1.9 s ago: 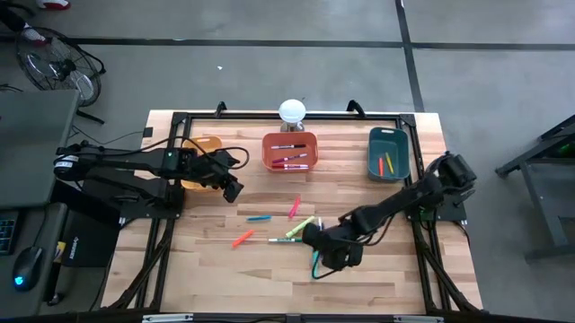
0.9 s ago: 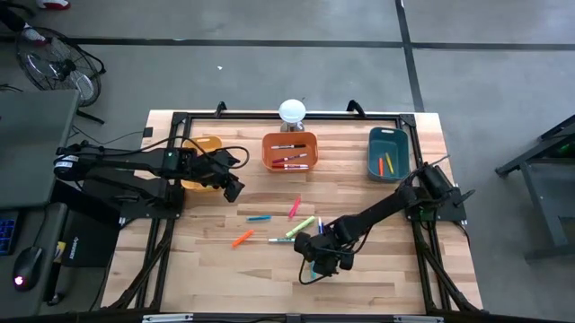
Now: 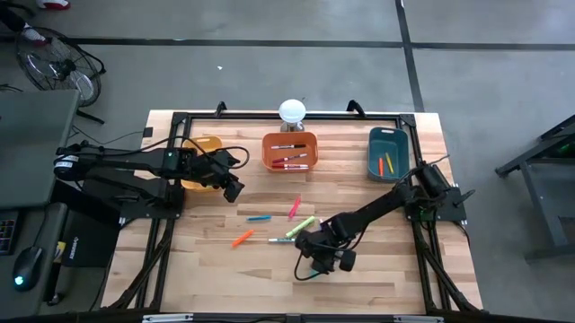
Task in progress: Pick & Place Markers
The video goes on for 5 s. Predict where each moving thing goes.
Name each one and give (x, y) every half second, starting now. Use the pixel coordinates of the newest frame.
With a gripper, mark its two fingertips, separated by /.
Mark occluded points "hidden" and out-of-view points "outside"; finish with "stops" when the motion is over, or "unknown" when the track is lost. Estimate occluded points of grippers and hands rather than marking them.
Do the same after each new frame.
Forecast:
teal highlighter: (314, 266) (310, 265) (288, 253) (273, 217) (268, 171) (254, 156) (252, 153) (249, 150) (243, 146) (242, 145) (247, 140)
robot's left gripper: (239, 179)/(245, 186) (239, 179)/(245, 186) (239, 181)/(245, 187) (257, 177)/(259, 186) (267, 150)/(266, 163) (265, 147)/(263, 161) (266, 155)/(263, 169) (265, 151)/(262, 164) (264, 152)/(263, 158) (264, 153)/(263, 157) (266, 147)/(266, 151)
robot's right gripper: (321, 259)/(318, 258) (315, 259)/(313, 257) (293, 257)/(290, 255) (278, 223)/(277, 219) (275, 167)/(274, 162) (255, 156)/(255, 151) (258, 157)/(257, 152) (250, 155)/(249, 151) (247, 154)/(247, 150) (247, 154)/(247, 149) (257, 147)/(258, 127)

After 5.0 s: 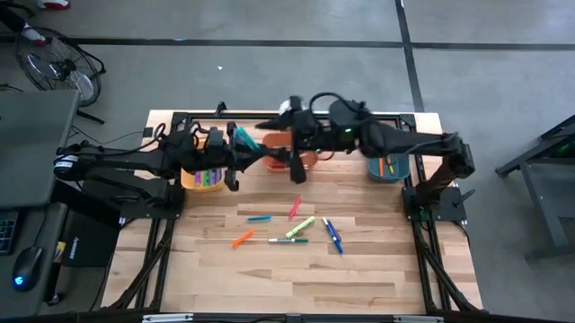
teal highlighter: (247, 140) (226, 115) (205, 126) hidden (206, 172) (206, 173) (207, 173) (208, 172) hidden (208, 172) (208, 172)
robot's left gripper: (266, 147)/(266, 151) (239, 122)/(242, 123) (213, 137)/(216, 136) (205, 157)/(208, 156) (204, 175)/(208, 175) (203, 179)/(208, 179) (205, 176)/(212, 176) (206, 162)/(213, 163) (218, 175)/(225, 179) (227, 208)/(232, 212) (233, 233)/(238, 237)
robot's right gripper: (257, 147)/(258, 127) (325, 115)/(333, 96) (354, 121)/(362, 103) (356, 121)/(364, 102) (356, 122)/(364, 103) (358, 125)/(364, 106) (357, 128)/(363, 108) (357, 128)/(363, 109) (367, 148)/(369, 129) (369, 158)/(368, 138) (369, 159)/(368, 140)

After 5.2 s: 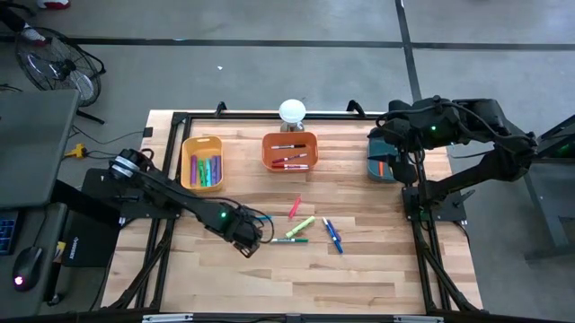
orange highlighter: hidden (243, 238) hidden hidden hidden hidden (283, 240) (286, 245) (289, 251) stops
robot's left gripper: (237, 235)/(244, 241) (235, 234)/(243, 244) (237, 239)/(244, 249) (239, 243)/(242, 247) (240, 244)/(242, 246) (248, 233)/(249, 234) (262, 231)/(262, 231) (263, 223)/(263, 223) (269, 226)/(269, 226) (279, 243)/(279, 243) (285, 244)/(288, 251)
robot's right gripper: (369, 159)/(368, 140) (369, 161)/(368, 141) (368, 160)/(368, 141) (368, 160)/(368, 141) (368, 160)/(368, 142) (349, 179)/(348, 162) (325, 201)/(322, 187) (329, 213)/(325, 199) stops

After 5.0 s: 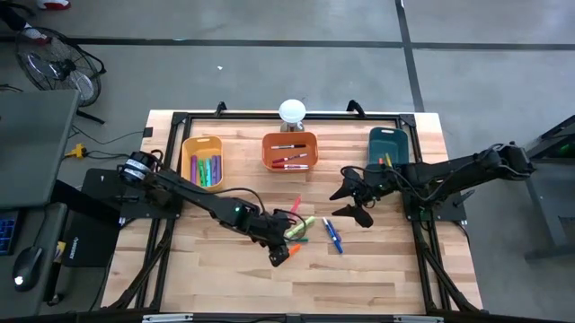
orange highlighter: (290, 252) hidden hidden hidden hidden (290, 252) (290, 252) (290, 254) hidden hidden (328, 206)
robot's left gripper: (285, 244)/(288, 251) (284, 240)/(289, 248) (284, 250)/(290, 258) (284, 250)/(290, 257) (286, 251)/(292, 258) (286, 249)/(291, 257) (283, 251)/(287, 256) (286, 258)/(287, 259) (296, 244)/(297, 245) (312, 229)/(312, 230) (328, 202)/(329, 204)
robot's right gripper: (332, 214)/(329, 200) (333, 214)/(331, 201) (340, 222)/(337, 209) (340, 229)/(338, 216) (340, 233)/(337, 220) (339, 234)/(337, 220) (338, 233)/(336, 219) (338, 232)/(336, 219) (338, 232)/(336, 219) (335, 230)/(332, 216) (331, 218)/(328, 204)

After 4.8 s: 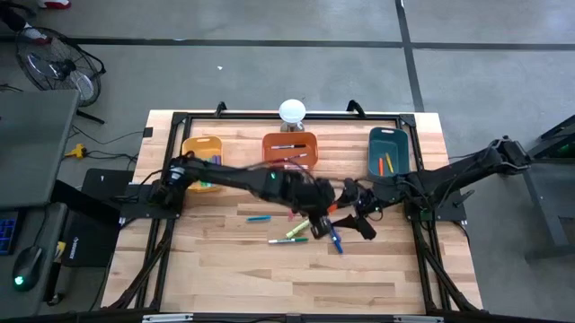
orange highlighter: (327, 211) (331, 199) (333, 199) (333, 199) (334, 199) (334, 199) (343, 184) (366, 156) hidden (387, 165) (388, 166)
robot's left gripper: (327, 210)/(328, 212) (331, 197)/(332, 199) (335, 198)/(335, 199) (334, 198)/(335, 200) (334, 198)/(335, 200) (331, 196)/(333, 203) (297, 184)/(300, 190) (290, 157)/(292, 163) (306, 136)/(307, 143) (317, 133)/(317, 139) (317, 136)/(317, 142)
robot's right gripper: (330, 226)/(327, 211) (335, 206)/(332, 191) (336, 205)/(333, 193) (335, 202)/(333, 196) (335, 201)/(334, 198) (334, 199)/(333, 196) (341, 182)/(342, 180) (362, 152)/(363, 150) (384, 144)/(387, 144) (383, 157)/(386, 157) (380, 162)/(386, 162)

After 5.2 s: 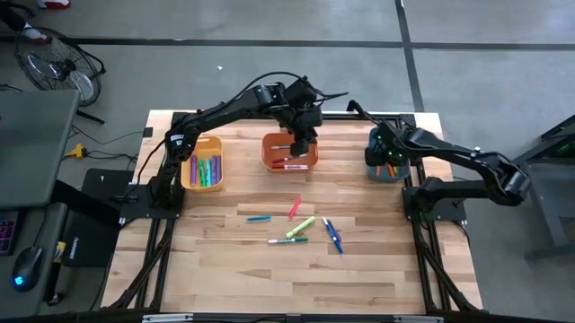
robot's left gripper: (317, 136)/(316, 142) (306, 139)/(307, 144) (300, 151)/(301, 157) (290, 165)/(291, 171) (294, 185)/(296, 191) (305, 207)/(308, 213) (307, 216)/(310, 221) (308, 218)/(312, 226) (307, 215)/(313, 227) (301, 220)/(306, 232) (301, 223)/(304, 231)
robot's right gripper: (379, 161)/(388, 161) (372, 139)/(381, 137) (357, 143)/(365, 138) (357, 157)/(362, 150) (369, 160)/(373, 153) (369, 166)/(373, 158) stops

